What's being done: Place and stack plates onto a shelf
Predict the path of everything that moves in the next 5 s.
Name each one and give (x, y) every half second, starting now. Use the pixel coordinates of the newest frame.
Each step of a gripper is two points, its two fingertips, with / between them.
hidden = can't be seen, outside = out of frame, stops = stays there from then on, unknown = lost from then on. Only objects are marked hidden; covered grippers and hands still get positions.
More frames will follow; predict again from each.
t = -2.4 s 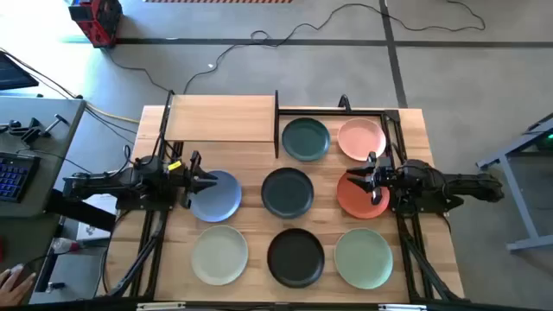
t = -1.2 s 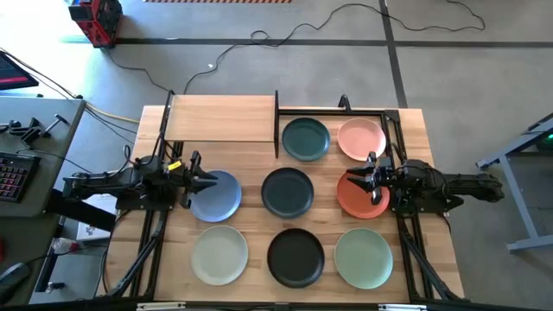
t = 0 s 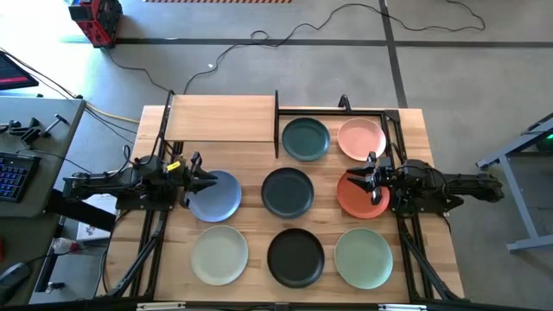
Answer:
robot's left gripper: (218, 179)/(217, 183) (210, 166)/(209, 170) (200, 157)/(198, 160) (195, 148)/(194, 151) (190, 136)/(189, 138) (203, 133)/(203, 136) (213, 142)/(213, 144) (215, 148)/(215, 151) stops
robot's right gripper: (347, 178)/(346, 172) (347, 178)/(346, 172) (349, 172)/(349, 166) (364, 160)/(363, 154) (386, 149)/(384, 142) (365, 136)/(367, 128) (334, 140)/(337, 132) (318, 148)/(320, 141) (315, 158)/(315, 152) (310, 166)/(309, 160) (309, 167)/(308, 161)

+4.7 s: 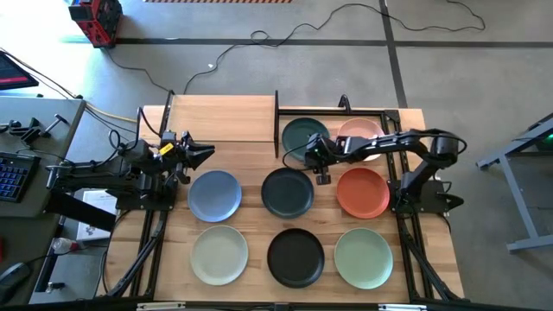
dark green plate: (306, 139) (306, 139) (306, 139) (306, 121) (306, 102) (300, 84) (271, 73) (252, 87) (243, 101) (242, 112) (247, 112)
robot's right gripper: (309, 166)/(309, 160) (309, 165)/(309, 159) (309, 162)/(309, 161) (307, 153)/(307, 153) (306, 131)/(306, 131) (290, 103)/(290, 103) (263, 98)/(263, 98) (255, 116)/(255, 116) (253, 129)/(253, 129) (252, 137)/(252, 137) (257, 135)/(257, 135)

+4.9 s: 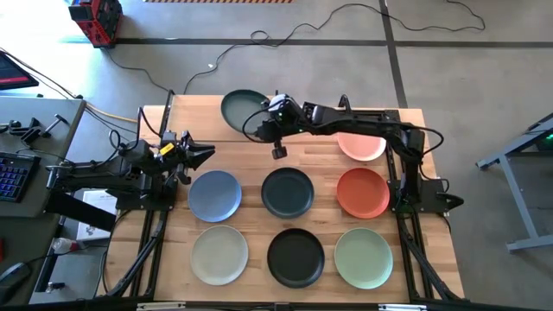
robot's left gripper: (216, 148)/(216, 151) (216, 148)/(216, 151) (216, 148)/(216, 151) (216, 148)/(216, 151) (216, 148)/(216, 151) (218, 135)/(220, 137) (220, 121)/(224, 125) (223, 120)/(228, 120) (226, 121)/(230, 121) (216, 112)/(220, 112) (217, 113)/(220, 113)

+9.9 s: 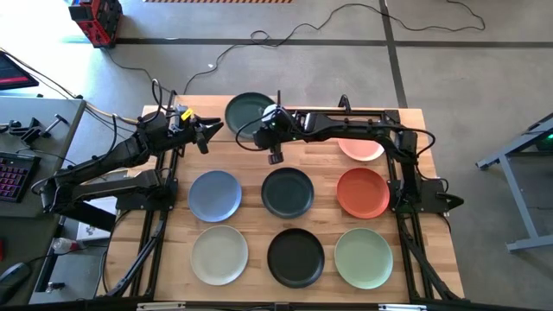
robot's left gripper: (221, 119)/(224, 123) (221, 119)/(224, 123) (221, 119)/(224, 123) (221, 119)/(224, 123) (221, 119)/(224, 123) (221, 118)/(223, 122) (224, 119)/(226, 122) (224, 157)/(222, 160) (213, 159)/(213, 163) (213, 189)/(214, 193) (219, 202)/(222, 207)
robot's right gripper: (255, 140)/(255, 140) (254, 141)/(254, 141) (254, 143)/(253, 138) (254, 141)/(252, 134) (250, 155)/(249, 147) (250, 171)/(250, 163) (252, 178)/(253, 170) (260, 191)/(261, 183) (271, 197)/(271, 189) (275, 197)/(275, 190) (290, 199)/(291, 192)

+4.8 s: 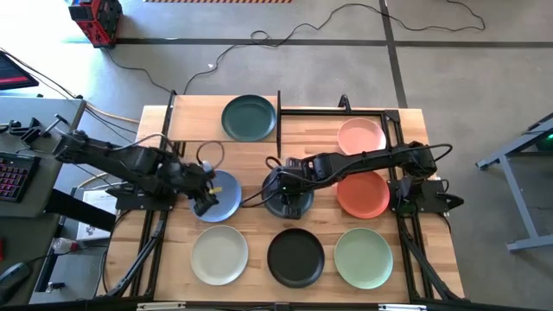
blue plate: (214, 196) (214, 196) (214, 196) (214, 197) (215, 197) (215, 198) (212, 198) (207, 198) (204, 188) (207, 164) (218, 132)
robot's left gripper: (217, 197)/(219, 202) (222, 207)/(225, 212) (230, 211)/(234, 215) (232, 212)/(236, 216) (232, 212)/(236, 215) (233, 216)/(233, 217) (228, 220)/(228, 220) (217, 225)/(217, 225) (207, 218)/(207, 218) (215, 193)/(215, 193) (216, 159)/(216, 159)
robot's right gripper: (281, 197)/(282, 190) (298, 204)/(299, 197) (299, 210)/(300, 202) (299, 210)/(300, 202) (299, 210)/(300, 202) (299, 210)/(299, 202) (298, 209)/(298, 202) (296, 210)/(296, 202) (289, 204)/(290, 197) (290, 207)/(292, 200) (293, 211)/(295, 204)

